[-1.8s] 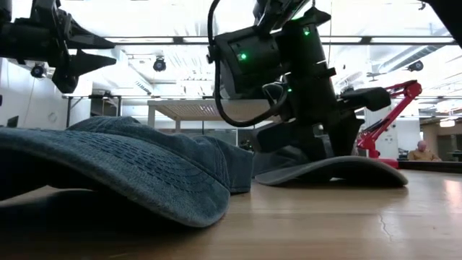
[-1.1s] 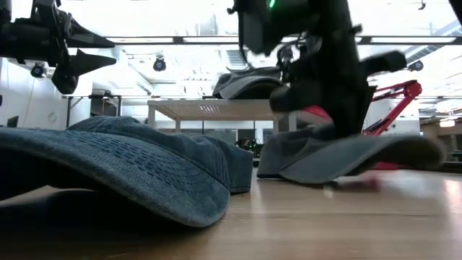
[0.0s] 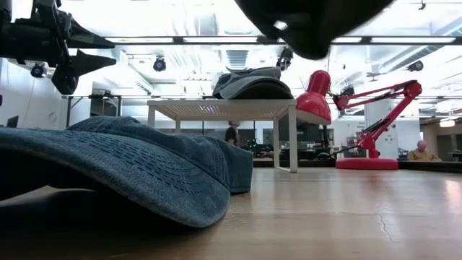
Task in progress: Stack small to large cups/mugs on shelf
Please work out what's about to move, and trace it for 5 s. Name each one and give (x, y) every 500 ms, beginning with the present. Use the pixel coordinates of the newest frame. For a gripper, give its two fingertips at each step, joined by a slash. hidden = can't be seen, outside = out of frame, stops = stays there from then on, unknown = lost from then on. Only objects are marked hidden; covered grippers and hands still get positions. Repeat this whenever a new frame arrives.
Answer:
gray baseball cap: (310, 13) (290, 20) (270, 27) (250, 35) (249, 53) (253, 66) stops
robot's left gripper: (114, 61)/(113, 46) (114, 61)/(114, 46) (115, 62)/(114, 46) (115, 62)/(114, 47) (115, 62)/(114, 47) (115, 63)/(114, 48) (115, 63)/(114, 48) (115, 63)/(114, 48) (115, 62)/(114, 47) (115, 57)/(112, 41) (117, 45)/(114, 31)
robot's right gripper: outside outside outside (265, 26)/(265, 26) (263, 46)/(263, 46) (268, 64)/(268, 64) (270, 70)/(271, 70) (267, 68)/(277, 68) (273, 33)/(288, 36) (288, 12)/(298, 13) (317, 34)/(322, 35)

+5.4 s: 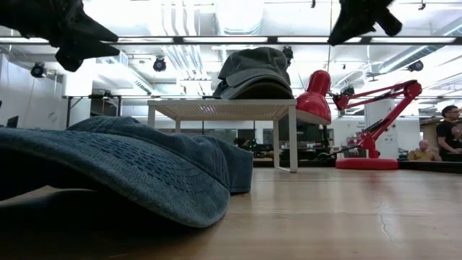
robot's left gripper: (122, 55)/(121, 43) (114, 64)/(114, 55) (88, 84)/(88, 79) (60, 104)/(59, 98) (56, 118)/(66, 114) (63, 118)/(74, 114) (73, 116)/(85, 109) (74, 117)/(95, 106) (71, 128)/(95, 117) (79, 148)/(103, 145) (72, 176)/(94, 184)
robot's right gripper: (328, 43)/(330, 44) (345, 37)/(346, 39) (340, 33)/(340, 35) (338, 50)/(338, 51) stops

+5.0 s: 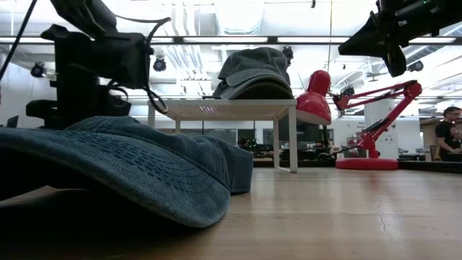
blue denim cap: hidden hidden (61, 98) (92, 53) (137, 47) (168, 66) (182, 80) (186, 83) (189, 85) stops
robot's left gripper: (72, 176)/(94, 184) (97, 166)/(98, 166) (104, 107)/(105, 107) (135, 46)/(135, 45) (168, 44)/(168, 44) (191, 68)/(192, 68) (204, 83)/(205, 83) (209, 83)/(210, 83) (213, 87)/(214, 87) (213, 88)/(216, 87) (215, 87)/(225, 83)

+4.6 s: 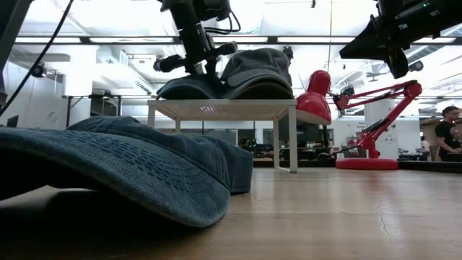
robot's left gripper: (213, 88)/(217, 87) (215, 87)/(226, 82) (213, 81)/(225, 75) (211, 69)/(221, 63) (209, 48)/(219, 41) (194, 39)/(204, 32) (145, 60)/(157, 58) (140, 86)/(153, 86) (160, 93)/(172, 91) (173, 95)/(184, 92) (178, 94)/(189, 91)

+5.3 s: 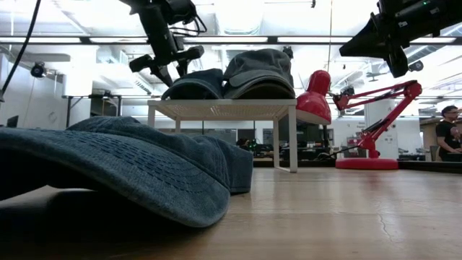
robot's left gripper: (177, 90)/(188, 87) (180, 70)/(191, 67) (143, 52)/(156, 50) (121, 45)/(138, 41) (73, 62)/(96, 58) outside/(27, 69) outside outside outside outside (28, 46)/(28, 46)

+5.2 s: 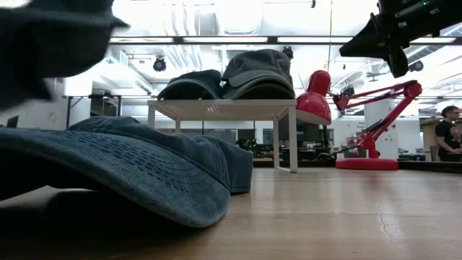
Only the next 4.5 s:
dark blue denim cap: (47, 45) (134, 15) (170, 9) (185, 32) (187, 46) (191, 68) (196, 70) stops
robot's left gripper: (80, 6)/(80, 6) outside outside (191, 16)/(191, 16) (197, 37)/(197, 37) (209, 54)/(209, 54) (219, 56)/(220, 56) (217, 65)/(219, 64) (214, 65)/(223, 63) (207, 49)/(218, 46)

